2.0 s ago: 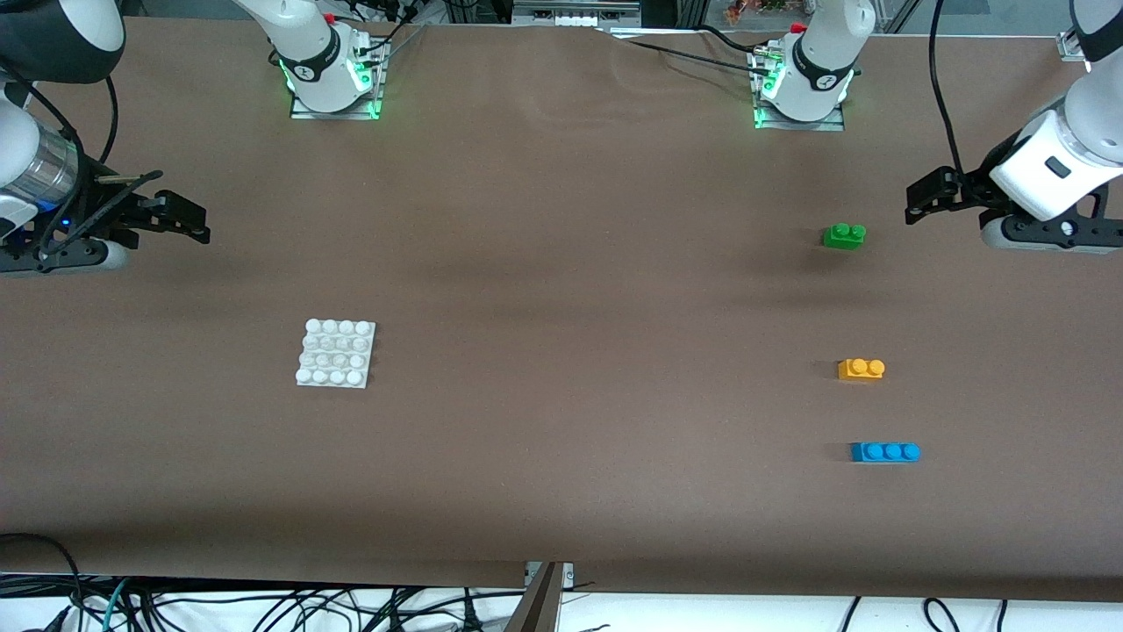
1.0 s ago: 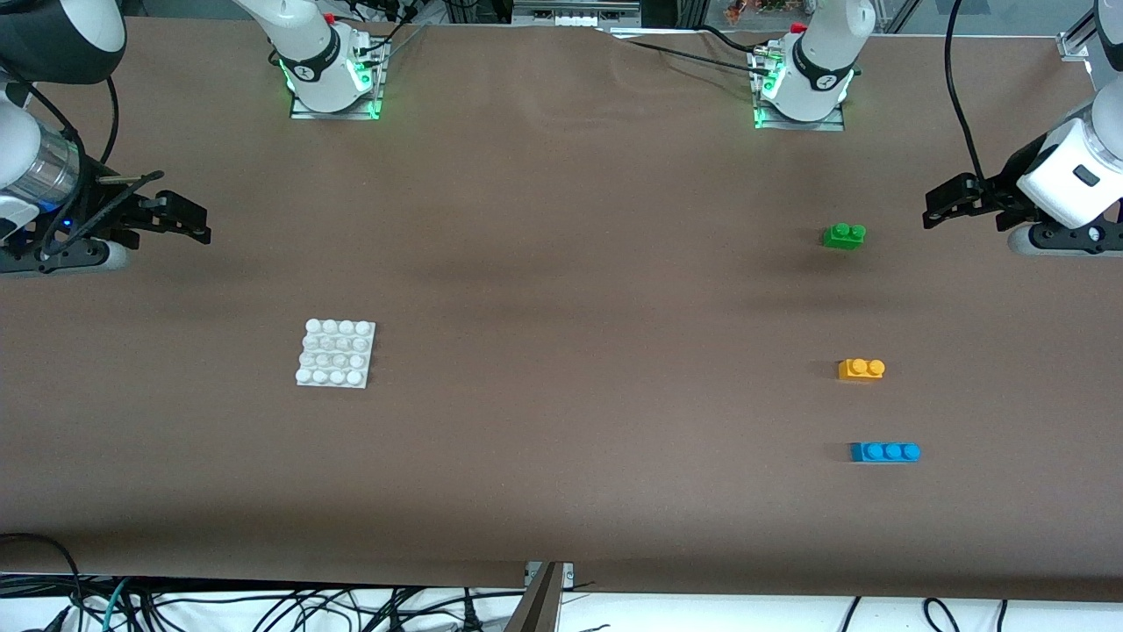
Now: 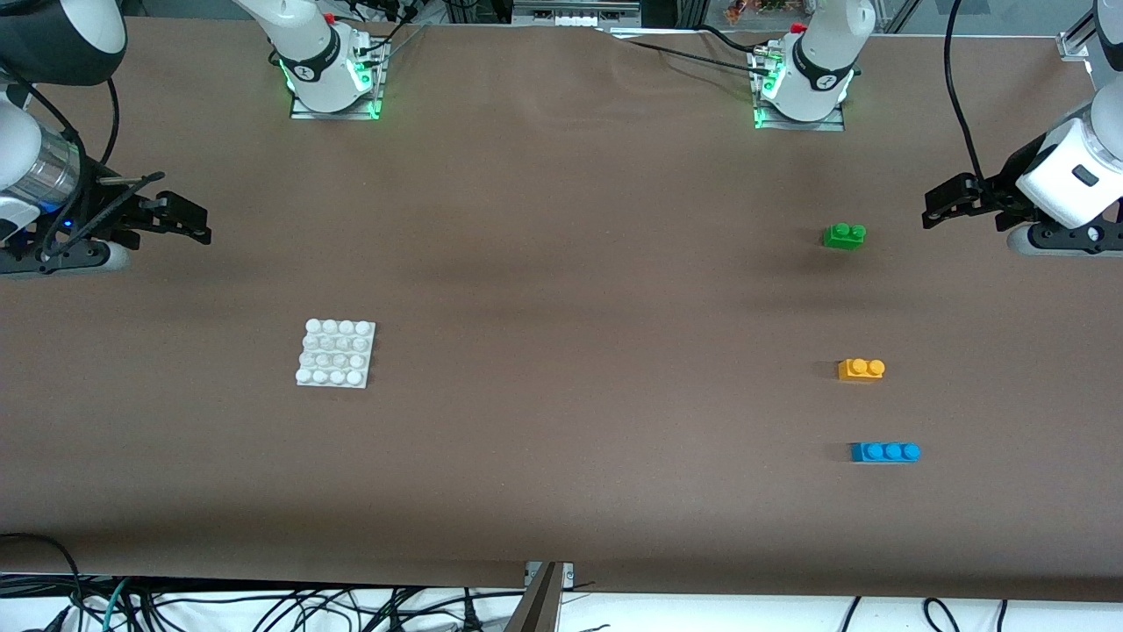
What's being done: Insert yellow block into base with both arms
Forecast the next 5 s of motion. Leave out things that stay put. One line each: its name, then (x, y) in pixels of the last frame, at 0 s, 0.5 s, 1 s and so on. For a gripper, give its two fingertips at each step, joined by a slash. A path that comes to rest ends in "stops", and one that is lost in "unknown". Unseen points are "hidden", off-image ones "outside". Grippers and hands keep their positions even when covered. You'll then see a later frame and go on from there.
robot's right gripper: (141, 243)/(206, 238) (142, 244)/(206, 239) (142, 244)/(206, 239) (142, 244)/(206, 239) (153, 252)/(216, 247) (186, 273)/(243, 269) (221, 308)/(274, 305) (254, 341)/(302, 340) (271, 345)/(316, 346) (281, 349)/(324, 351) (287, 354)/(329, 356)

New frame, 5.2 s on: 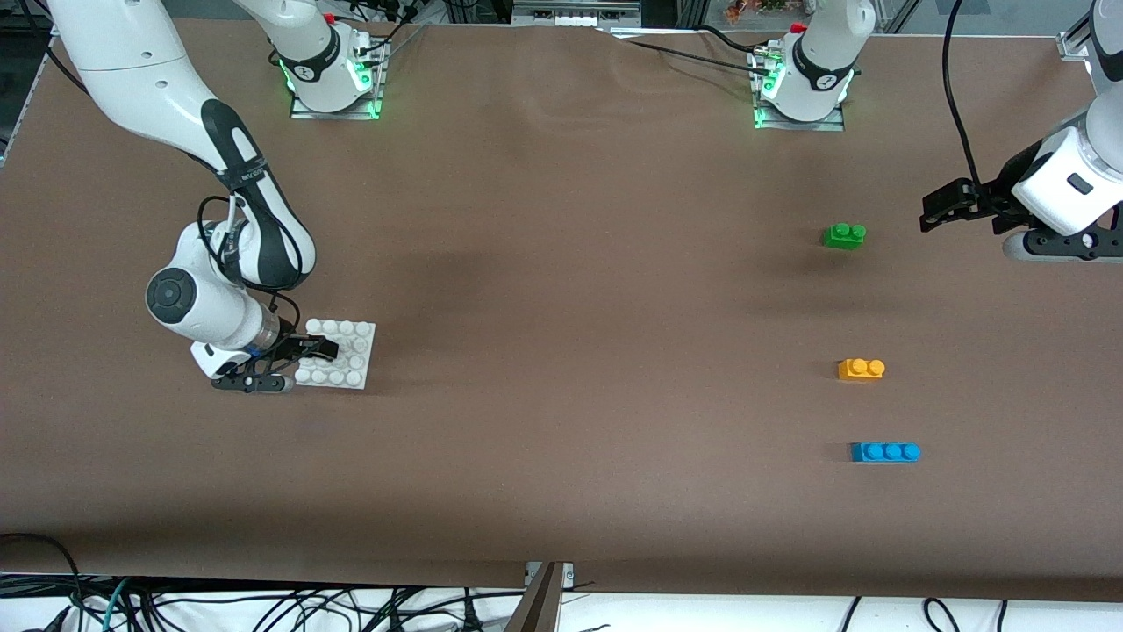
white studded base: (335, 353) (344, 354) (380, 352) (431, 348) (487, 343) (528, 334) (554, 329) (574, 322) (593, 314) (604, 308) (605, 309)
robot's right gripper: (292, 355)/(330, 356) (305, 358)/(337, 358) (342, 356)/(375, 356) (401, 348)/(434, 350) (454, 345)/(486, 348) (497, 328)/(530, 331) (529, 316)/(561, 318) (534, 320)/(566, 322) (565, 303)/(595, 301) (573, 304)/(606, 301) (539, 328)/(586, 330)

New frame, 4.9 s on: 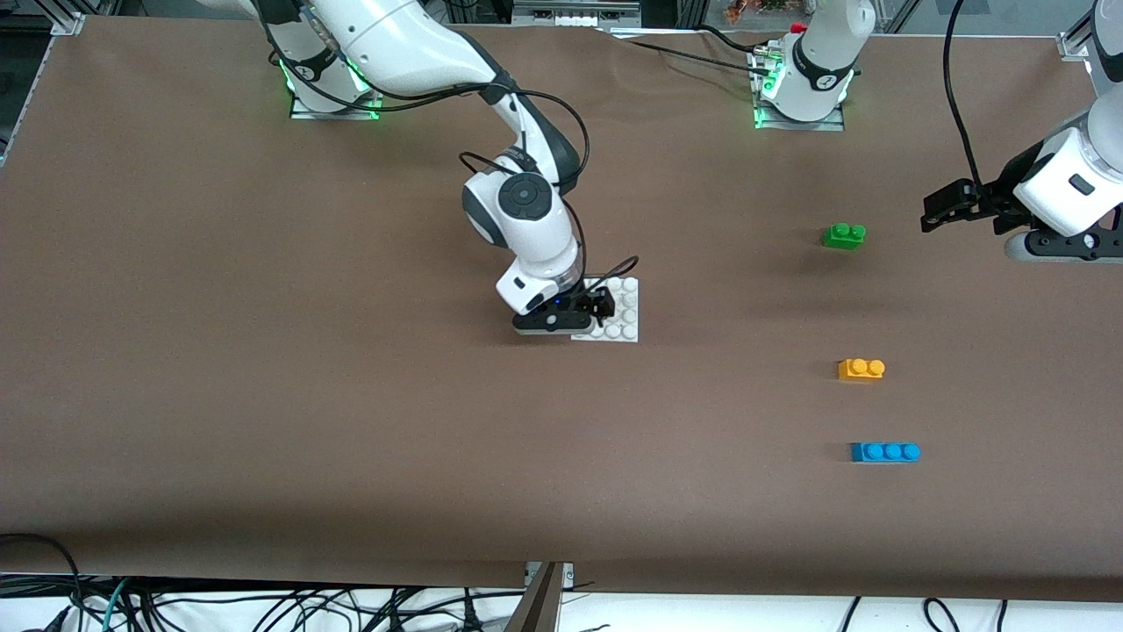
yellow block: (860, 369) (860, 369) (860, 369) (860, 369) (860, 369) (860, 369) (856, 366) (849, 359) (826, 347) (712, 311) hidden
robot's left gripper: (926, 225)/(992, 226) (917, 238)/(981, 238) (934, 314)/(990, 313) (892, 363)/(942, 365) (846, 359)/(893, 365) (841, 360)/(888, 368) (845, 363)/(879, 369) (854, 367)/(885, 373) (815, 339)/(848, 347) (684, 293)/(717, 302) (611, 280)/(642, 288)
robot's right gripper: (551, 323)/(598, 322) (456, 350)/(508, 357) (360, 315)/(418, 322) (197, 261)/(261, 262) (165, 214)/(230, 212) (165, 220)/(229, 219) (153, 226)/(218, 226) (156, 217)/(220, 219) (155, 229)/(220, 232) (159, 236)/(223, 238) (161, 239)/(225, 242)

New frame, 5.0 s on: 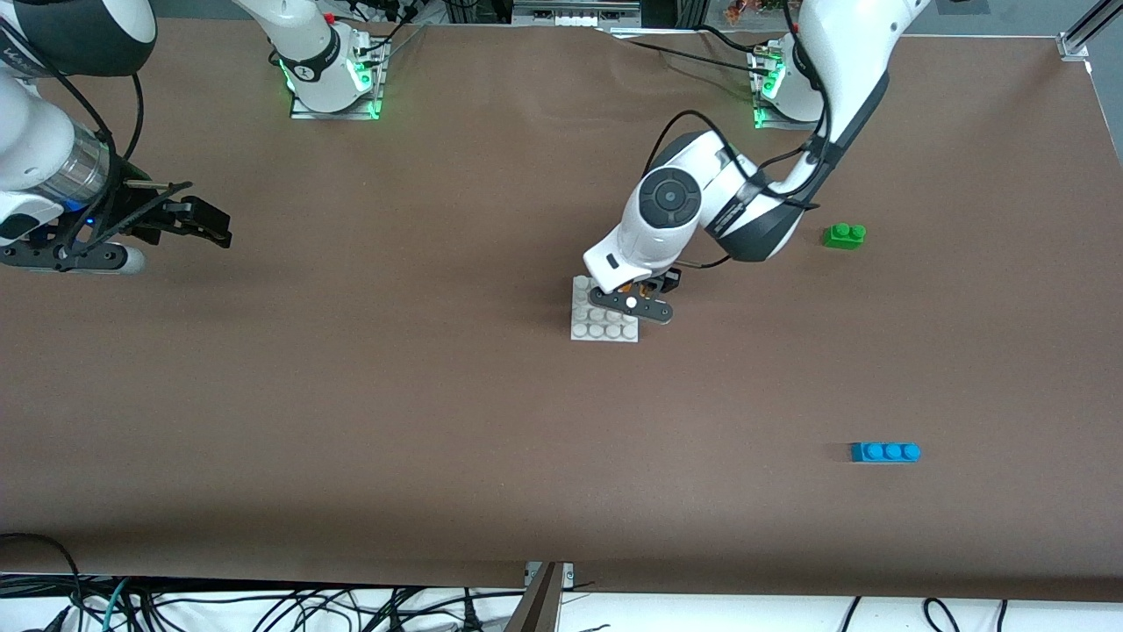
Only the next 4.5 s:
robot's left gripper: (613, 278)/(644, 286) (597, 288)/(626, 295) (592, 287)/(622, 293) (593, 290)/(622, 295) (589, 292)/(625, 294) (603, 290)/(653, 290) (724, 294)/(786, 286) (904, 285)/(971, 286) (880, 255)/(944, 260) (905, 248)/(971, 252)

